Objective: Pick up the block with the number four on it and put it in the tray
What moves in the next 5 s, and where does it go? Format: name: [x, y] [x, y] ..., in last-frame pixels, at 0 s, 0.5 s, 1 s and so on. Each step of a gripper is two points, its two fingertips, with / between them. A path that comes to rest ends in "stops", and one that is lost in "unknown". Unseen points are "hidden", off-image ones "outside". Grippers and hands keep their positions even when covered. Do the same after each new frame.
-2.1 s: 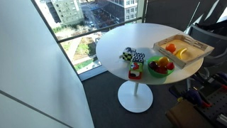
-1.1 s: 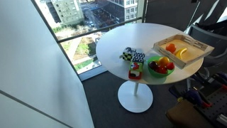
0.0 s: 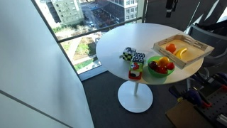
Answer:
gripper: [174, 11]/[169, 17] [171, 13]/[166, 19] [171, 14]/[166, 20] [164, 23]/[159, 29] [156, 32]/[152, 39] [153, 38]/[149, 45] [153, 43]/[149, 51] [153, 43]/[149, 51] [151, 47]/[149, 55] [149, 48]/[146, 56] [146, 49]/[143, 57]

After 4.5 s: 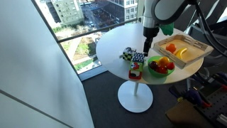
blue patterned fabric block: [138, 60] [138, 60] [138, 60] [138, 60] [138, 60] [138, 60] [141, 58] [143, 56] [146, 52] [148, 47] [154, 43]
gripper: [149, 48]/[146, 56] [146, 49]/[143, 57] [143, 51]/[140, 58] [141, 53]/[138, 61] [141, 53]/[138, 61] [141, 54]/[138, 60] [140, 56]/[139, 58] [144, 53]/[144, 55] [148, 48]/[147, 49] [151, 43]/[150, 44] [157, 38]/[156, 39]

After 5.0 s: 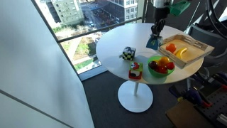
blue patterned fabric block: [154, 43] [161, 39] [168, 36] [169, 36] [169, 35] [171, 31] [177, 28] [183, 27] [186, 26] [187, 25] [187, 29]
gripper: [157, 38]/[156, 39] [166, 35]/[165, 35] [172, 32]/[171, 32] [173, 31]/[171, 32] [173, 31]/[171, 32] [174, 27]/[173, 28] [181, 24]/[180, 24] [188, 23]/[187, 24] [190, 22]/[189, 23] [191, 22]/[190, 22] [191, 25]/[189, 26]

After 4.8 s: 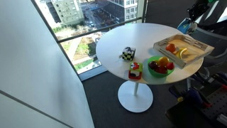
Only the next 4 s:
blue patterned fabric block: [187, 27] [186, 32] [182, 37] [178, 41] [177, 42] stops
gripper: [192, 23]/[190, 24] [190, 29]/[188, 29] [192, 29]/[185, 31] [194, 23]/[181, 26] [192, 19]/[180, 22] [197, 15]/[185, 18] [205, 6]/[193, 9] outside/[198, 1] outside

